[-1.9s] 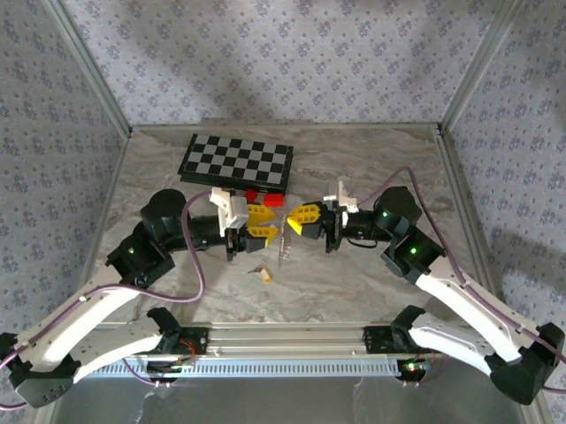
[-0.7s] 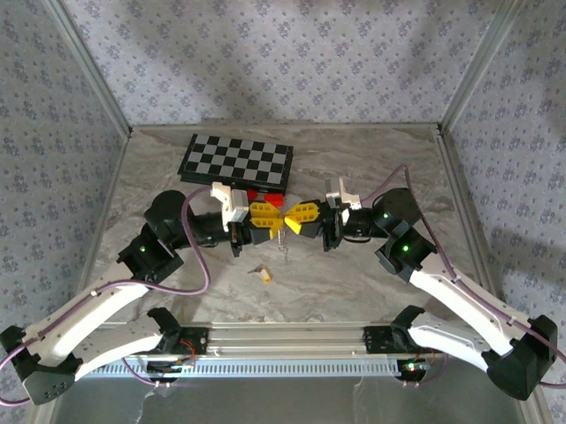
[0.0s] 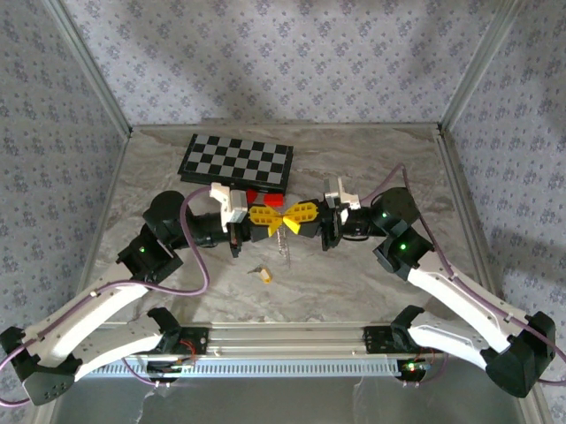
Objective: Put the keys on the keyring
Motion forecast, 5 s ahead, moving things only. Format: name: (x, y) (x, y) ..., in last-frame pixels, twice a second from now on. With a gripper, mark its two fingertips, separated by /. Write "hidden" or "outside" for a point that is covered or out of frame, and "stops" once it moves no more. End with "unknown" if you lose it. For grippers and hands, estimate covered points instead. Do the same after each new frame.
large metal keyring plate: (283, 237) (280, 241) (268, 252) (264, 252) (260, 256) (255, 258) (254, 256) stops
robot's left gripper: (281, 218)/(281, 218) (277, 223)/(277, 223) (265, 233)/(265, 233) (260, 237)/(260, 237) (256, 236)/(256, 236) (250, 239)/(250, 239) (247, 240)/(247, 240) stops
robot's right gripper: (284, 218)/(284, 218) (283, 223)/(284, 206) (289, 215)/(301, 196) (282, 237)/(296, 229) (264, 256)/(275, 251) (256, 266)/(266, 259) (258, 270)/(265, 264) (259, 269)/(264, 265) (261, 270)/(264, 267) (267, 272)/(270, 270) (260, 270)/(268, 260)

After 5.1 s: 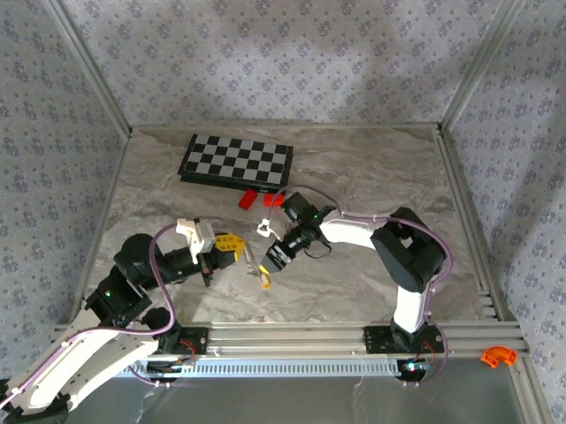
key with yellow tag: (262, 279) (262, 279) (262, 279) (262, 280) (263, 280) (262, 282) (276, 276) (286, 280) stops
robot's right gripper: (262, 269)/(269, 258) (265, 271)/(268, 258) (266, 275)/(267, 261) (262, 274)/(263, 266) (261, 275)/(261, 272) (263, 273)/(263, 272) (280, 268)/(280, 268) (294, 277)/(294, 277) (291, 276)/(298, 270) (293, 283)/(303, 277) (294, 282)/(300, 278)

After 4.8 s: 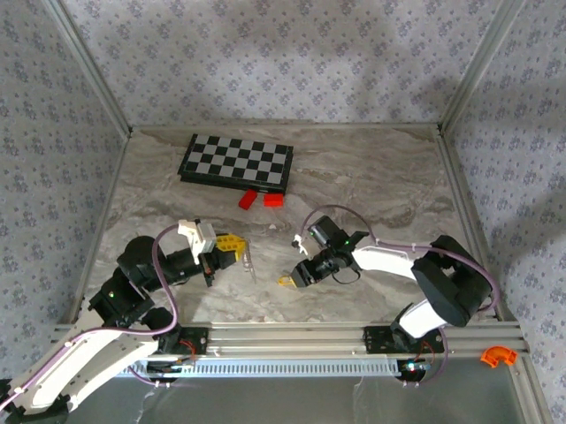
large metal keyring plate: (249, 258) (250, 258) (249, 258) (248, 258) (248, 257) (249, 257) (256, 258) (262, 255) stops
key with yellow tag: (286, 280) (286, 280) (286, 280) (286, 280) (285, 278) (288, 267) (279, 244) (272, 241) stops
robot's left gripper: (245, 241)/(245, 241) (245, 241)/(245, 241) (245, 241)/(245, 241) (244, 241)/(244, 241) (243, 241)/(243, 241) (245, 242)/(245, 242) (251, 242)/(251, 242) (256, 240)/(256, 240) stops
robot's right gripper: (293, 282)/(301, 277) (295, 282)/(299, 280) (295, 280)/(298, 279) (296, 280)/(297, 279) (295, 278)/(295, 278) (289, 262)/(289, 262) (279, 239)/(279, 239) (273, 237)/(273, 236) stops

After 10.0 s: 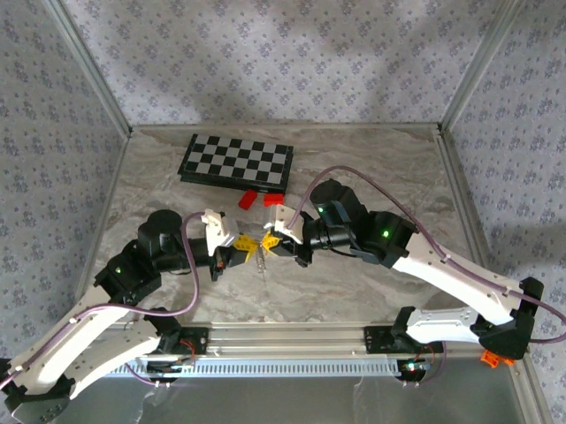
robot's left gripper: (257, 245)/(257, 245) (257, 246)/(257, 246) (258, 248)/(258, 248) (259, 248)/(259, 248) (258, 243)/(258, 243) (258, 232)/(258, 232) (257, 234)/(257, 234) (256, 235)/(256, 235) stops
robot's right gripper: (264, 244)/(264, 244) (265, 246)/(265, 246) (266, 250)/(266, 250) (267, 250)/(267, 250) (268, 247)/(268, 247) (271, 250)/(272, 240) (277, 224)/(280, 211) (268, 240)/(268, 229) (267, 239)/(267, 231) (264, 241)/(264, 233) (262, 243)/(262, 237)

